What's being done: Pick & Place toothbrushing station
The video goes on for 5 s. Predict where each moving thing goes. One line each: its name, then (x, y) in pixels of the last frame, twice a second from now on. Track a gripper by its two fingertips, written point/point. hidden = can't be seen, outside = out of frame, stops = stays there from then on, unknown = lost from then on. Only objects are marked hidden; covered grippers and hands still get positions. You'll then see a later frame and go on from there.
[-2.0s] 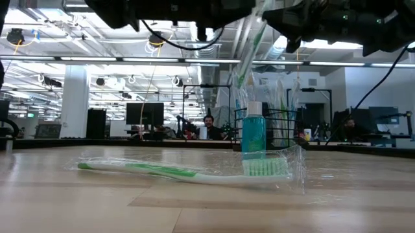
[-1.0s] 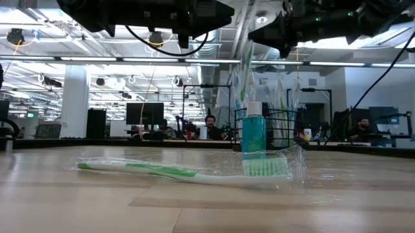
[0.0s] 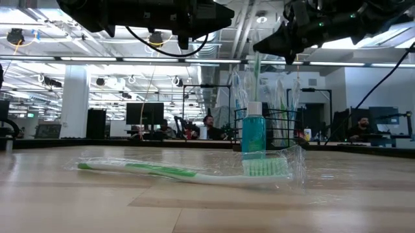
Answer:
wrapped green and white toothbrush: (257, 74) (260, 85) (257, 96) (257, 100) (257, 102) (257, 103) (253, 105) stops
robot's right gripper: (254, 48)/(254, 48) (258, 59)/(258, 59) (254, 72)/(254, 72) (252, 76)/(252, 76) (252, 79)/(252, 79) (252, 80)/(252, 81) (249, 86)/(249, 87) (248, 85)/(248, 87) (248, 84)/(249, 88) (249, 81)/(250, 87) (259, 73)/(258, 80)

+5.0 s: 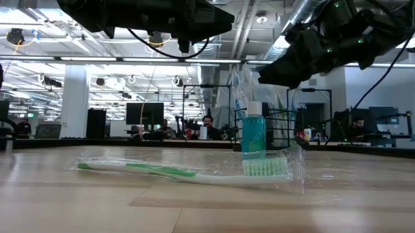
wrapped green and white toothbrush: (188, 171) (188, 171) (188, 171) (188, 171) (188, 171) (188, 171) (184, 170) (193, 153) (213, 54) (195, 0) (211, 3)
robot's left gripper: (232, 25)/(234, 19) (224, 9)/outside (211, 33)/(206, 20) (223, 104)/(219, 96) (214, 148)/(208, 145) (206, 174)/(199, 175) (205, 173)/(205, 173) (216, 158)/(216, 158) (237, 50)/(237, 50) outside outside

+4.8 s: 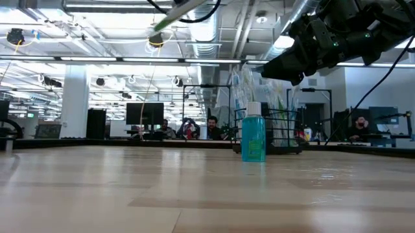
wrapped green and white toothbrush: (201, 0) (226, 6) (230, 7) (234, 8) (239, 11) (244, 16) (245, 16) (246, 16) (250, 20) (270, 40) (286, 55)
robot's left gripper: outside outside outside outside (256, 0)/(256, 0) (257, 2)/(257, 2) (257, 2)/(257, 2) (255, 4)/(257, 2) (253, 2)/outside outside outside
robot's right gripper: (263, 68)/(261, 74) (261, 58)/(259, 65) (261, 24)/(257, 33) (265, 4)/(259, 15) outside/(261, 5) outside outside outside (267, 1)/(267, 1) (284, 18)/(284, 18) (297, 39)/(297, 39)

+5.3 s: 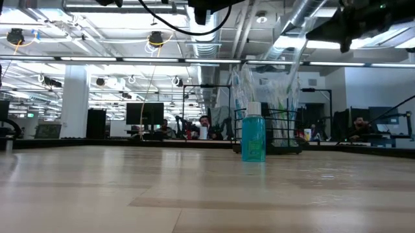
wrapped green and white toothbrush: (296, 64) (298, 72) (296, 80) (293, 88) (292, 96) (290, 104) (286, 106) stops
robot's left gripper: outside outside outside outside outside outside outside outside outside (257, 2)/outside (253, 27)/(256, 22)
robot's right gripper: (305, 38)/(305, 38) (304, 48)/(304, 48) (302, 51)/(302, 51) (295, 62)/(295, 62) (294, 71)/(294, 71) (294, 81)/(294, 81) (287, 87)/(287, 87) (286, 87)/(286, 88) (288, 77)/(288, 79) (291, 69)/(292, 74) (297, 62)/(296, 68)

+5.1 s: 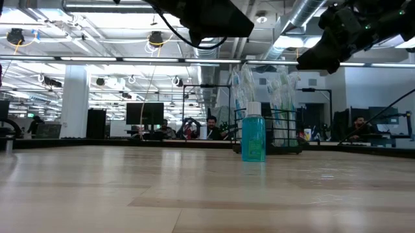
small blue mouthwash bottle: (254, 133) (254, 133) (254, 133) (254, 133) (254, 133) (255, 137) (261, 155) stops
robot's left gripper: (251, 33)/(253, 29) (243, 49)/(245, 45) (267, 66)/(269, 64) (270, 69)/(271, 67) (254, 99)/(255, 98) (256, 98)/(259, 97) (251, 115)/(255, 115) (253, 116)/(256, 113) (247, 120)/(247, 119) (211, 158)/(209, 161) (239, 162)/(236, 163)
robot's right gripper: (297, 61)/(296, 67) (299, 58)/(297, 64) (300, 61)/(298, 66) (302, 65)/(301, 70) (302, 65)/(301, 70) (302, 65)/(301, 70) (302, 65)/(301, 70) (301, 69)/(300, 74) (292, 75)/(290, 80) (305, 69)/(301, 77) (310, 67)/(305, 75)

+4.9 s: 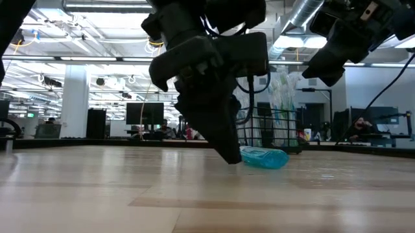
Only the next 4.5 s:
robot's left gripper: (236, 163)/(232, 163) (288, 141)/(290, 141) (282, 118)/(282, 112) (268, 139)/(267, 134) (265, 150)/(264, 148) (266, 147)/(267, 146) (267, 127)/(268, 124) (242, 137)/(243, 135) (212, 136)/(212, 136) (182, 108)/(182, 105)
robot's right gripper: (309, 66)/(304, 75) (310, 67)/(305, 76) (315, 62)/(309, 72) (315, 62)/(309, 72) (315, 62)/(309, 72) (315, 62)/(309, 72) (308, 76)/(302, 85) (289, 91)/(285, 99) (271, 106)/(268, 112) (248, 123)/(248, 127)

